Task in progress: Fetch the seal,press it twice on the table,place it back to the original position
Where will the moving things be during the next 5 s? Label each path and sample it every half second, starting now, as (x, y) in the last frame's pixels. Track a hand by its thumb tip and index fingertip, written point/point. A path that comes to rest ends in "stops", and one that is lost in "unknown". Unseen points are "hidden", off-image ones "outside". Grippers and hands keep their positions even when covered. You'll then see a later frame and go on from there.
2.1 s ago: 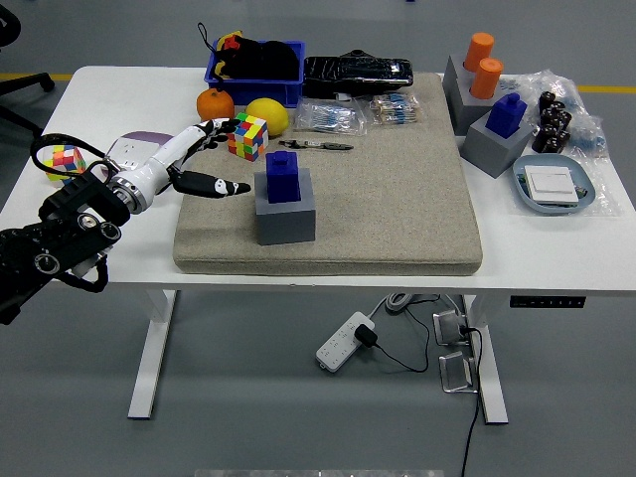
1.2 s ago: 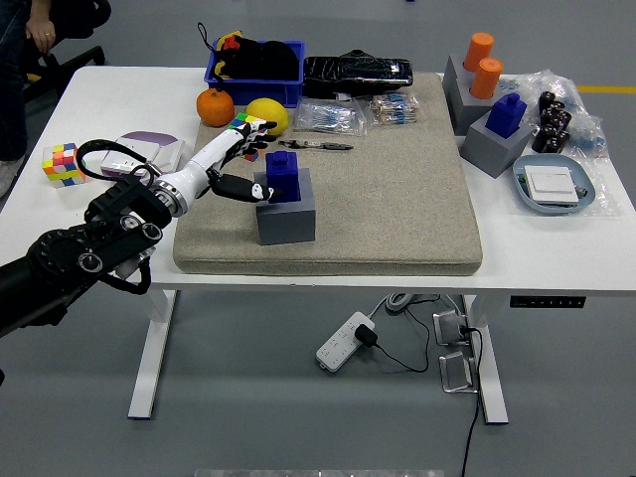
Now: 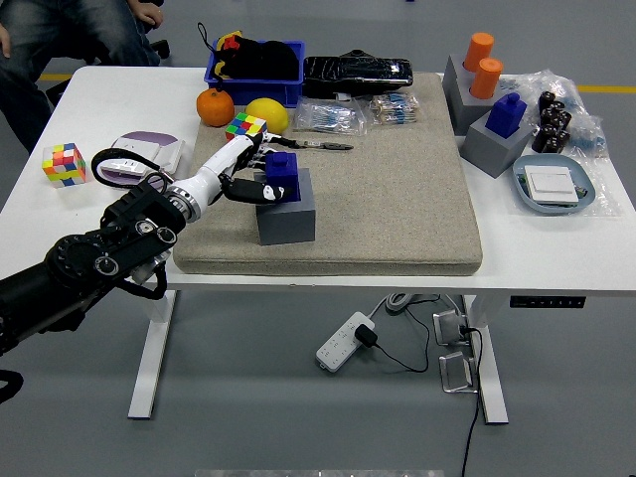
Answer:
blue block seal: (283, 179) (281, 176) (269, 156) (231, 139) (206, 160) (208, 184) (214, 206) (215, 211) (215, 184) (239, 143) (266, 159)
white and black robot hand: (285, 192)/(287, 142) (284, 187)/(289, 147) (270, 167)/(276, 124) (229, 152)/(236, 108) (207, 171)/(212, 131) (211, 194)/(214, 156) (219, 216)/(217, 178) (218, 222)/(215, 184) (217, 196)/(215, 156) (238, 158)/(238, 110) (267, 173)/(269, 128)

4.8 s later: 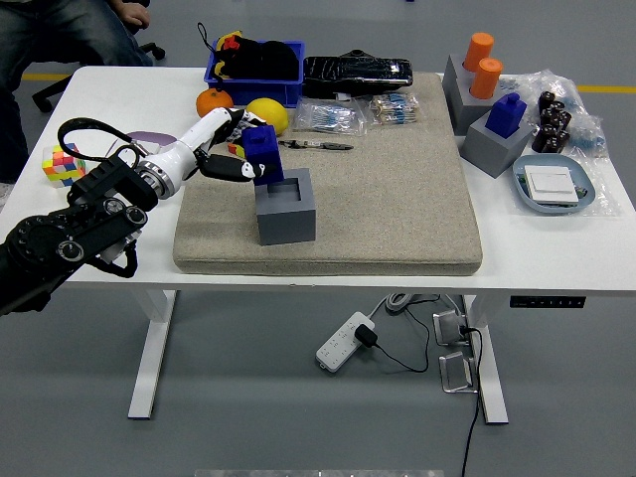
blue block seal: (262, 155) (272, 166) (281, 171) (284, 174) (283, 176) (272, 173) (279, 180) (282, 173) (283, 181) stops
white and black robot hand: (262, 169)/(264, 123) (273, 179)/(275, 136) (282, 183)/(284, 139) (286, 187)/(287, 143) (284, 188)/(286, 145) (273, 186)/(277, 143) (280, 196)/(286, 152) (282, 200)/(287, 145) (285, 205)/(295, 142) (287, 189)/(280, 128) (280, 153)/(266, 112)

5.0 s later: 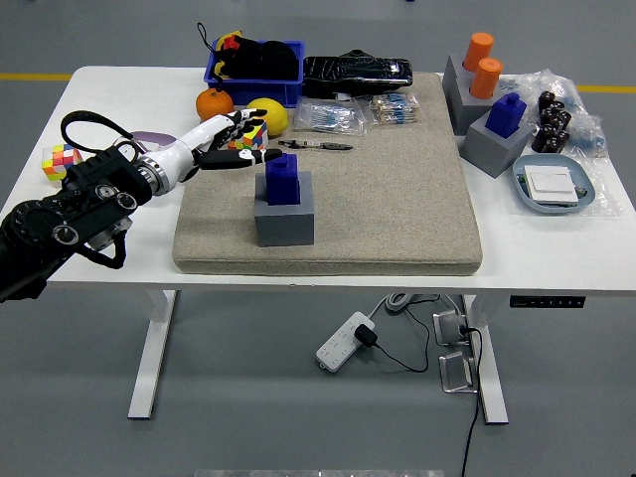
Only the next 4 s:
white and black robot hand: (280, 153)/(266, 112) (182, 136)/(153, 103) (119, 136)/(80, 107) (103, 135)/(65, 108) (99, 131)/(62, 105) (106, 132)/(72, 108) (110, 136)/(78, 112) stops

